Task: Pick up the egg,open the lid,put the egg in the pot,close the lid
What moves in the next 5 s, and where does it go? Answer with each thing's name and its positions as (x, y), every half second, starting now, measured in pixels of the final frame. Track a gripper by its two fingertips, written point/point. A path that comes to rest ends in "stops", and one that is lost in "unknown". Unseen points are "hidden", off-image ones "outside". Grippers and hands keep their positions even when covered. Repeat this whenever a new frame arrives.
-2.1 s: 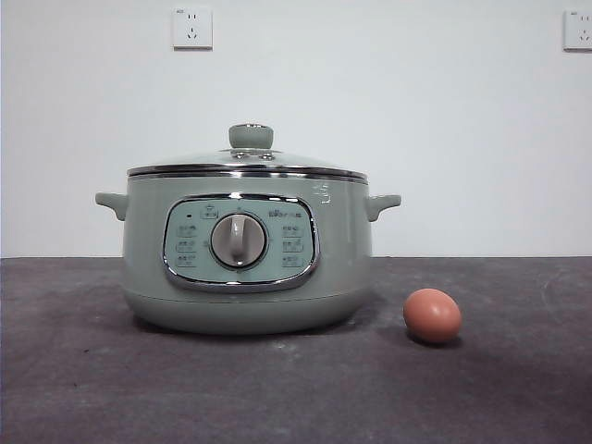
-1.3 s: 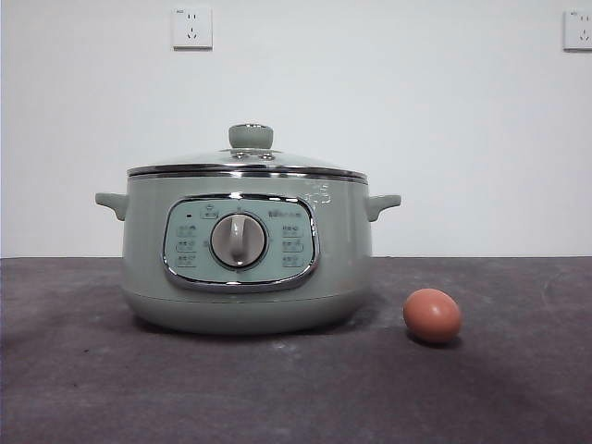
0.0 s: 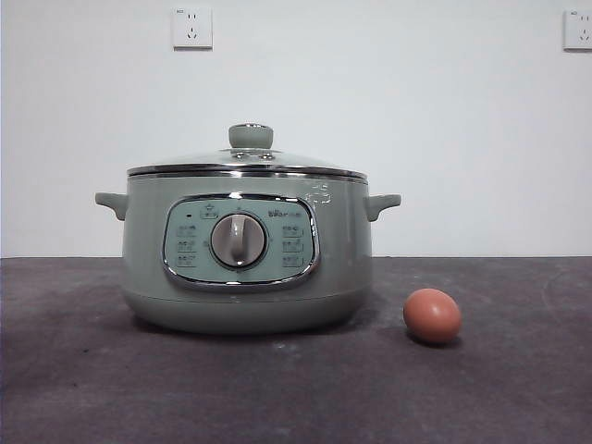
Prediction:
brown egg: (432, 315) (432, 315) (432, 315) (433, 316) (447, 278) (482, 82) hidden hidden hidden (461, 4) (292, 113)
glass pot lid with knob: (248, 157) (248, 157) (248, 157) (248, 157) (248, 157) (248, 157) (248, 157) (248, 157) (246, 156) (161, 14) hidden
left gripper: outside outside outside outside outside (75, 42)/(130, 13) (217, 101)/(275, 83) (230, 145)/(276, 138) (233, 140)/(272, 138) outside outside
right gripper: outside (508, 37)/(586, 118) (409, 235)/(498, 258) (395, 317)/(467, 320) (412, 283)/(466, 274) (444, 80)/(507, 80) outside outside outside (431, 0)/(487, 10) (265, 108)/(309, 116)

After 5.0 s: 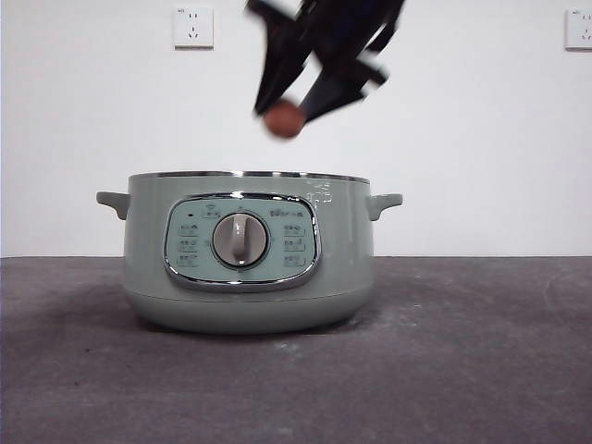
glass pot lid with knob: hidden hidden hidden hidden (213, 78) (234, 120) (242, 148) (253, 149) (249, 157) stops
left gripper: outside outside outside outside (194, 42)/(241, 37) (218, 94)/(261, 91) (230, 132)/(269, 129) (239, 133)/(280, 130) (235, 142)/(275, 141) (233, 142)/(275, 141) (221, 117)/(279, 102)
right gripper: (258, 113)/(302, 121) (246, 220)/(287, 223) (264, 159)/(318, 167) (301, 27)/(368, 42) outside outside outside outside outside outside outside

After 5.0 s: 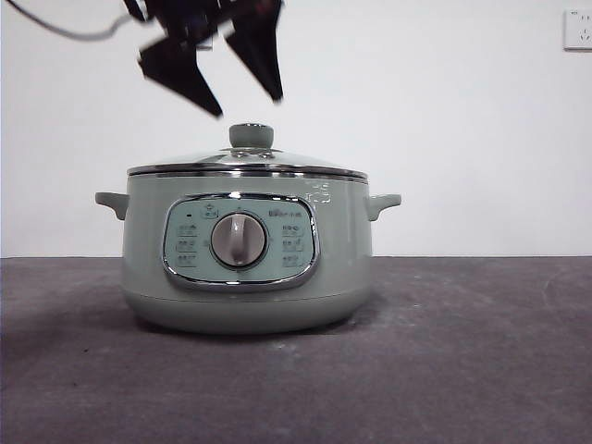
left gripper: (220, 116)/(279, 100) (172, 1)/(236, 0) outside outside outside outside outside outside outside outside outside

